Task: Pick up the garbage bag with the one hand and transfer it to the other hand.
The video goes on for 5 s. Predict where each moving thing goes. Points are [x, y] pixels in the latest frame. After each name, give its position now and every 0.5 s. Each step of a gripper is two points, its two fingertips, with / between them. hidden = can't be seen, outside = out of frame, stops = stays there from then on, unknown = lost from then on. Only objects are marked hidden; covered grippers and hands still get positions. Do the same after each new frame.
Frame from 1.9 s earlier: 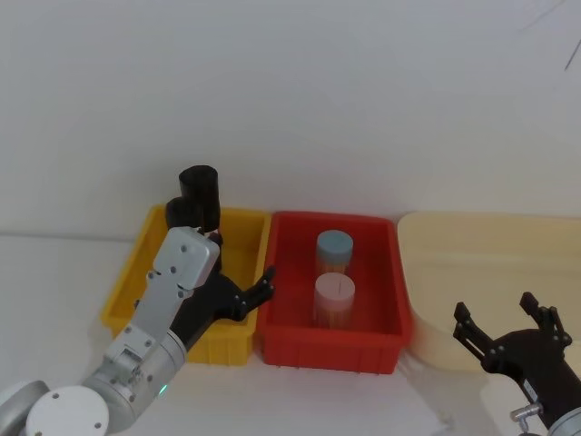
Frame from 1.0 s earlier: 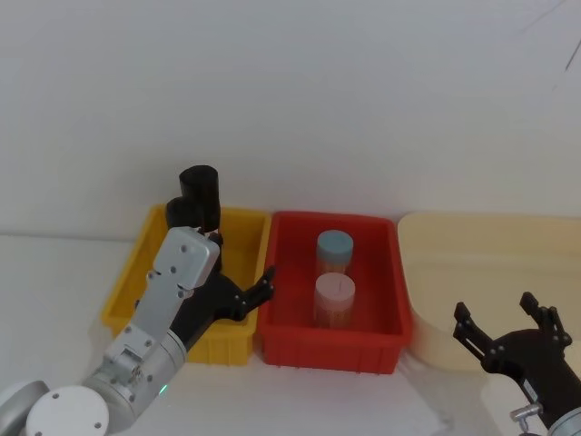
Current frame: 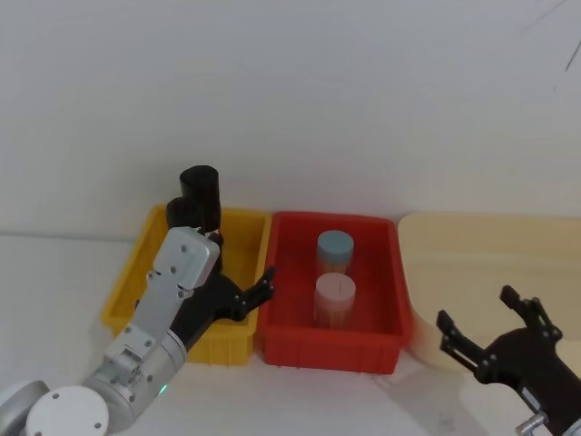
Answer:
toothpick jar with pink lid: [334, 301] [334, 301] [334, 301] [334, 301] [334, 301] [334, 301] [334, 301] [334, 301] [334, 298] [360, 267] [430, 205]
robot's right gripper: [441, 316]/[502, 291] [389, 317]/[444, 280] [360, 313]/[406, 273] [348, 304]/[388, 262] [337, 309]/[374, 266] [328, 312]/[362, 270] [319, 311]/[353, 270] [314, 308]/[347, 270] [316, 302]/[340, 274] [336, 271]/[362, 244] [409, 196]/[443, 171]

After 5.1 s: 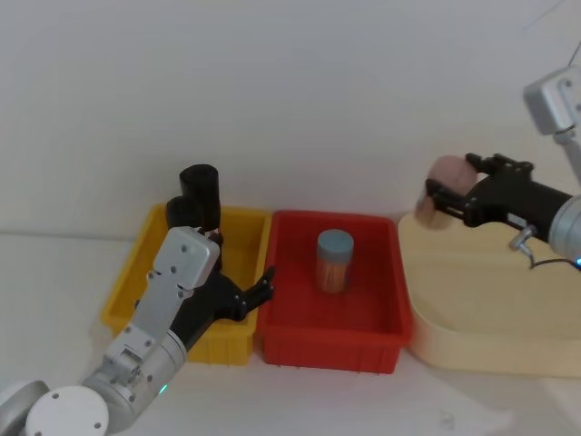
toothpick jar with pink lid: [446, 192] [496, 207] [465, 280] [460, 296] stops
black garbage bag roll: [186, 256] [186, 256] [186, 256] [186, 256] [186, 256] [186, 256] [186, 256] [186, 256] [186, 256] [186, 253] [199, 235]
robot's left gripper: [220, 232]/[274, 265] [220, 232]/[274, 265] [220, 232]/[274, 265] [220, 232]/[274, 265] [228, 231]/[280, 266] [213, 241]/[266, 274] [169, 239]/[225, 266] [161, 226]/[215, 249] [169, 216]/[216, 235] [180, 217]/[208, 228] [195, 202]/[217, 211]
robot's right gripper: [429, 184]/[464, 160] [478, 196]/[515, 175] [461, 243]/[498, 218] [450, 259]/[496, 227] [448, 264]/[494, 231] stops

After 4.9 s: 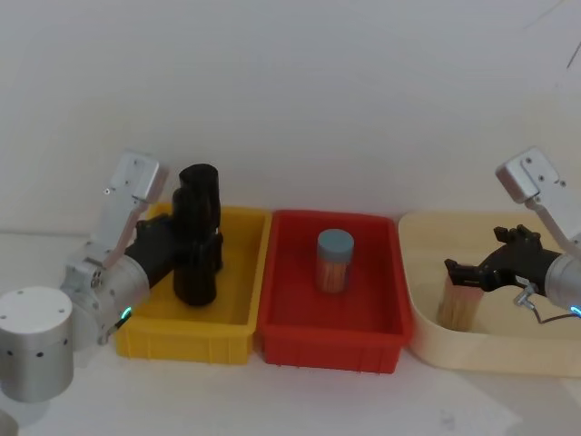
black garbage bag roll: [193, 246] [221, 189] [271, 166] [324, 185] [347, 196] [358, 200] [360, 201] [361, 202] [361, 202] [360, 201] [368, 199]
robot's left gripper: [191, 209]/[214, 218] [214, 154]/[235, 162] [265, 119]/[285, 127] [331, 147]/[349, 158] [359, 159]/[376, 171] [366, 162]/[383, 175] [368, 163]/[385, 176] [369, 163]/[386, 177] [369, 164]/[386, 177] [369, 163]/[386, 177] [363, 158]/[395, 183]
robot's right gripper: [448, 265]/[493, 233] [448, 265]/[493, 233] [448, 265]/[493, 233] [448, 265]/[493, 233] [438, 263]/[482, 230] [402, 253]/[442, 217] [362, 261]/[396, 226] [339, 259]/[371, 227] [325, 247]/[357, 220] [325, 237]/[344, 221] [331, 236]/[350, 221]

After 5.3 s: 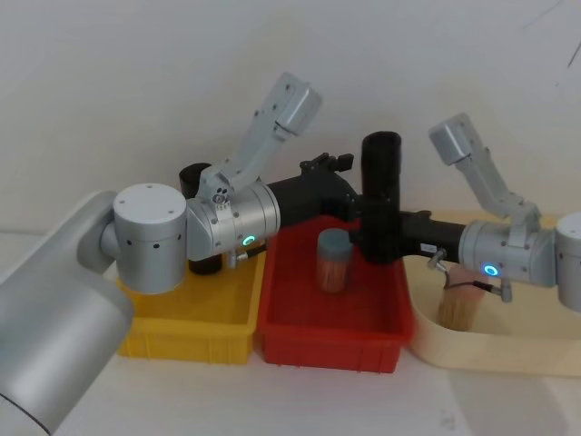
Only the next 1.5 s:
black garbage bag roll: [380, 197] [417, 213] [454, 229] [490, 245]
robot's right gripper: [350, 233]/[370, 219] [401, 224]/[424, 211] [469, 217]/[496, 206] [518, 224]/[570, 205]

